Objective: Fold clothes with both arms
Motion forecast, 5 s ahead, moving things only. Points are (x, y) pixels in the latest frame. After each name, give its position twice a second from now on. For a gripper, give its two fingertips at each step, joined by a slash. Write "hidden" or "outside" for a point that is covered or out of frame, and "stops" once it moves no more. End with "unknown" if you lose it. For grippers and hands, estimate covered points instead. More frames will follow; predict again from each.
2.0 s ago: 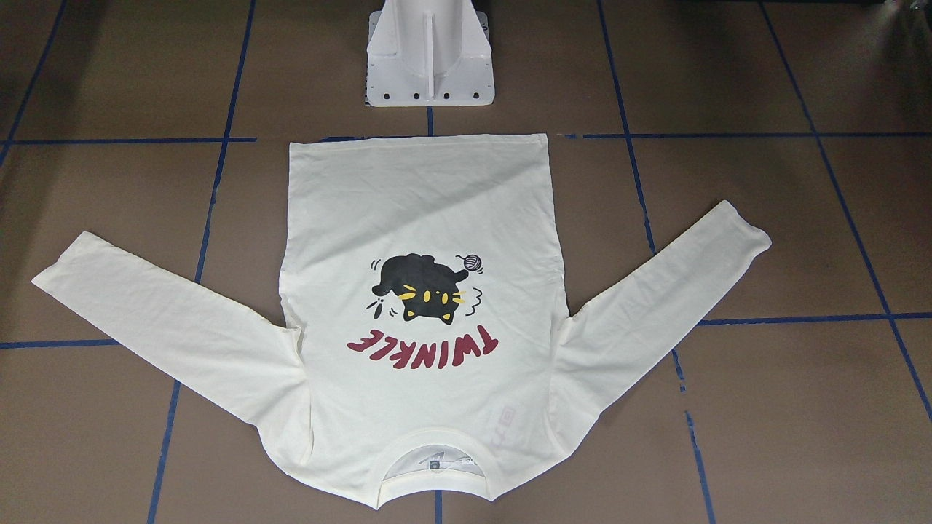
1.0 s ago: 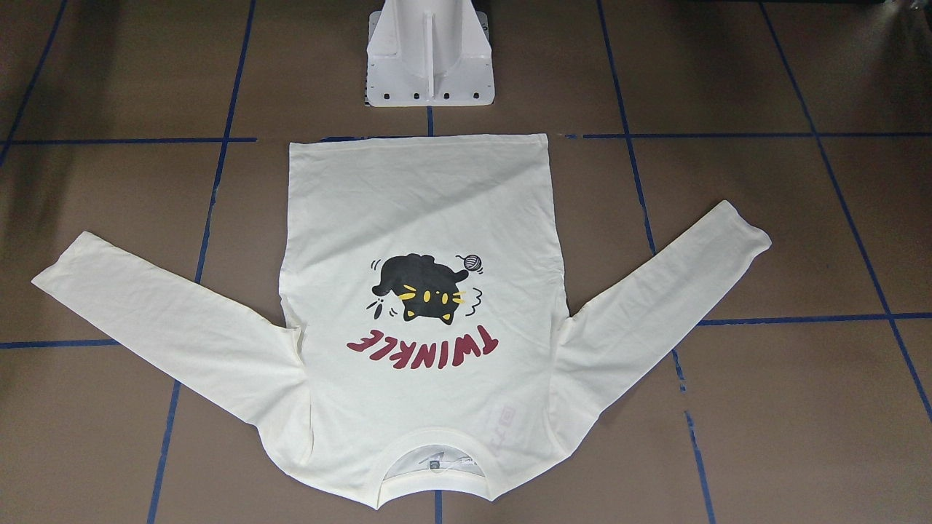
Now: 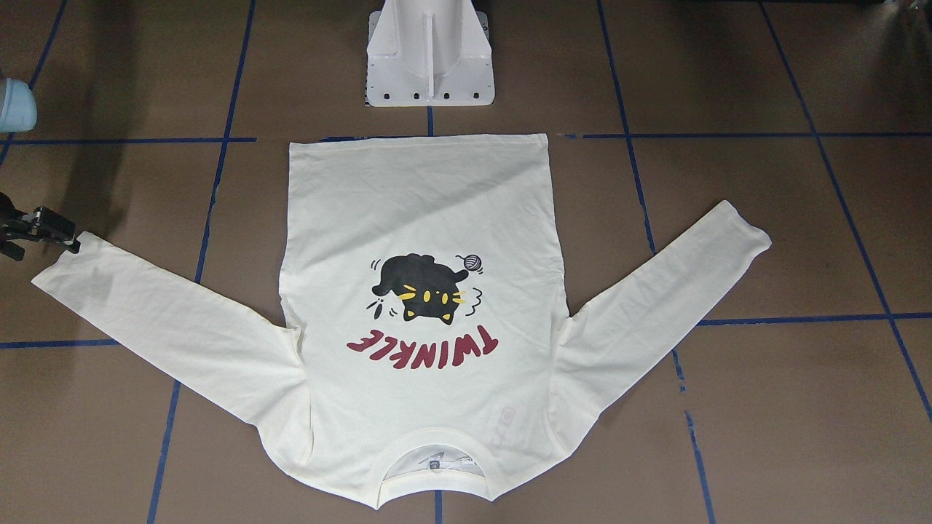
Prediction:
white long-sleeve shirt with cat print: (417, 319) (417, 319) (417, 319) (417, 319) (421, 319) (428, 321) (435, 322) (445, 322) (453, 320) stops
robot's left gripper: outside outside outside outside outside outside outside outside outside outside outside/(880, 232)
robot's right gripper: (77, 250)/(26, 256) (82, 253)/(31, 258) (81, 255)/(41, 260) (78, 259)/(62, 260) (86, 265)/(83, 266) (135, 288)/(133, 289) (271, 326)/(269, 327) (493, 301)/(491, 302) (564, 261)/(557, 266) (569, 254)/(528, 275) (483, 278)/(422, 290)

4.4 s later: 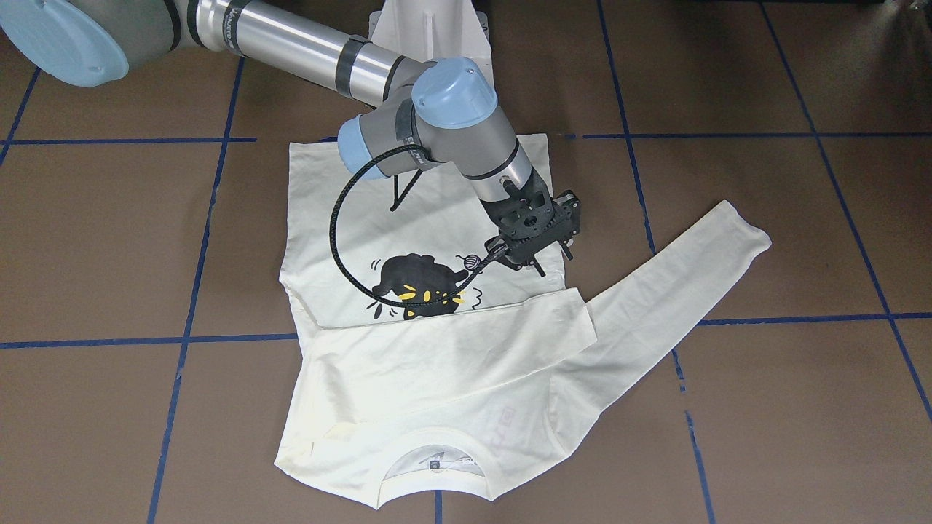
robot's left gripper: outside outside/(916, 230) (827, 220)/(784, 227) (766, 208)/(730, 222) (768, 214)/(732, 230) (766, 218)/(732, 234) (757, 224)/(735, 234) (739, 229)/(730, 233) (715, 225)/(714, 225) (668, 227)/(667, 227) (622, 264)/(621, 264)
robot's right gripper: (569, 255)/(537, 274) (523, 265)/(465, 281) (346, 312)/(280, 325) (226, 335)/(156, 351) (219, 333)/(150, 350) (220, 332)/(151, 349) (221, 332)/(152, 349) (222, 332)/(153, 349) (218, 332)/(149, 349) (179, 329)/(109, 343) (96, 302)/(26, 314)

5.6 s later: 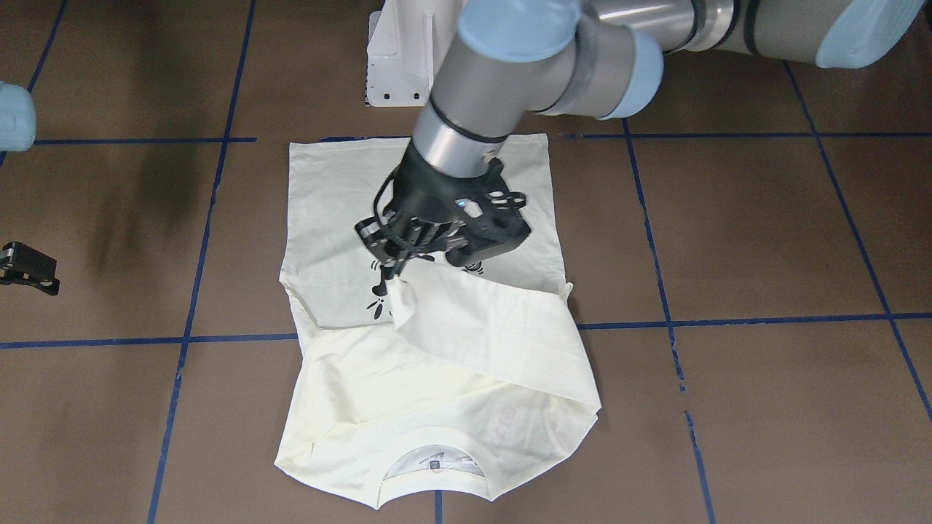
robot's left gripper: (401, 274)/(400, 274) (315, 290)/(313, 291) (312, 274)/(276, 278) (392, 247)/(338, 249) (530, 192)/(476, 187) (585, 173)/(532, 165) stops
robot's right gripper: (56, 289)/outside (55, 290)/outside (61, 290)/outside (128, 270)/(66, 278) (248, 203)/(195, 205) (324, 148)/(278, 148) (327, 145)/(283, 143) (325, 146)/(282, 144) (319, 148)/(279, 146) (313, 150)/(278, 148) (305, 152)/(289, 151)

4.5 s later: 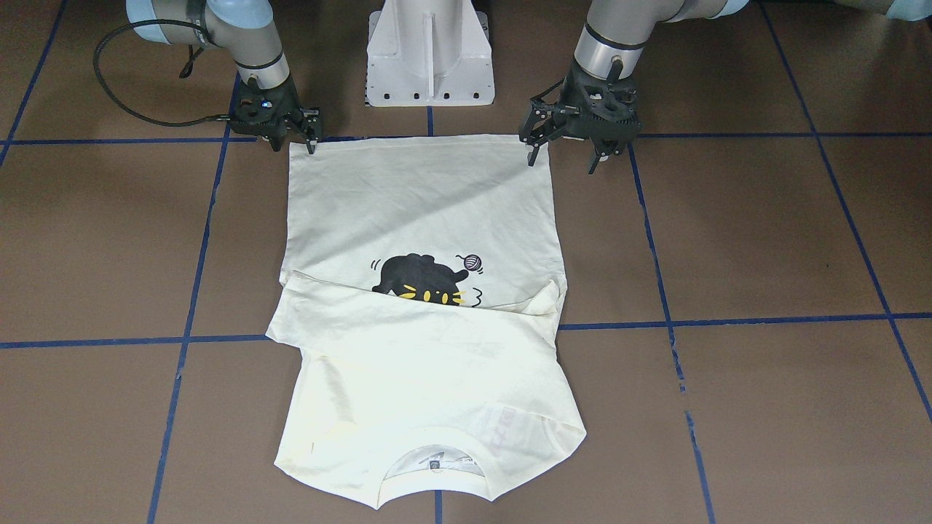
robot's left gripper: (585, 173)/(531, 165) (586, 174)/(532, 166) (586, 174)/(532, 166) (595, 177)/(543, 174) (576, 148)/(535, 154) (555, 134)/(521, 141) (554, 139)/(522, 146) (552, 143)/(523, 150) (545, 144)/(529, 148) (537, 144)/(535, 144) (532, 123)/(531, 123)
robot's right gripper: (313, 150)/(278, 148) (305, 152)/(289, 151) (299, 150)/(297, 150) (306, 146)/(304, 146) (311, 148)/(310, 148) (313, 148)/(312, 148) (313, 149)/(311, 149) (312, 149)/(311, 149) (312, 150)/(310, 150) (311, 149)/(310, 149) (305, 130)/(304, 130)

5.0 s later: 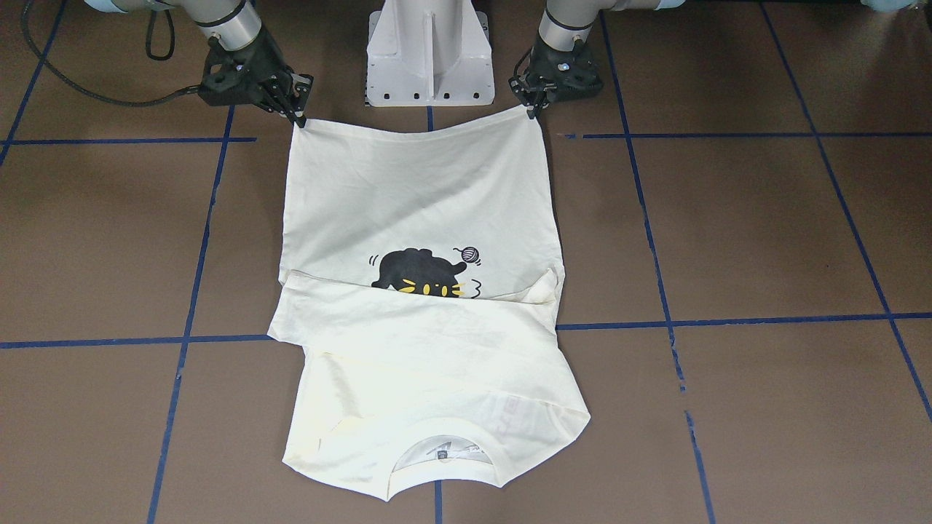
white long-sleeve shirt with cat print: (425, 307) (426, 276) (426, 244) (427, 213) (434, 245) (441, 274) stops
robot's left gripper: (532, 120)/(530, 120) (523, 58)/(522, 58) (524, 33)/(523, 32) (542, 71)/(540, 71) (582, 139)/(580, 139) (591, 204)/(590, 204) (591, 253)/(589, 253) (603, 286)/(601, 286) (594, 289)/(592, 289) (601, 287)/(577, 291) (617, 267)/(564, 277)
robot's right gripper: (304, 126)/(302, 126) (289, 62)/(287, 62) (282, 37)/(280, 37) (281, 103)/(280, 104) (281, 193)/(279, 193) (291, 272)/(290, 272) (297, 332)/(296, 332) (295, 344)/(293, 344) (301, 342)/(300, 342) (310, 338)/(291, 336) (314, 279)/(266, 279)

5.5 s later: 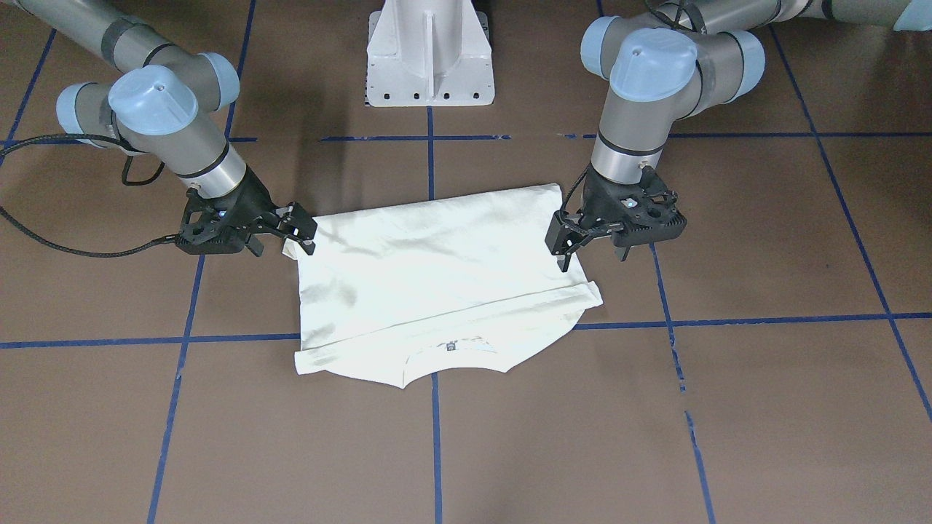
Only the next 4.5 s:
white long-sleeve shirt with cat print: (440, 281) (431, 276) (423, 270) (392, 242) (353, 196) stops
robot's left gripper: (616, 258)/(562, 267) (613, 255)/(559, 264) (609, 252)/(555, 259) (607, 245)/(553, 252) (584, 230)/(532, 236) (540, 193)/(493, 201) (507, 148)/(468, 161) (501, 145)/(467, 159) (506, 155)/(475, 168) (495, 164)/(486, 168)
robot's right gripper: (316, 241)/(269, 243) (324, 229)/(286, 231) (305, 221)/(302, 222) (288, 153)/(286, 154) (273, 82)/(269, 83) (296, 80)/(259, 93) (284, 107)/(238, 123) (278, 115)/(231, 132) (281, 122)/(235, 138) (280, 126)/(234, 141)

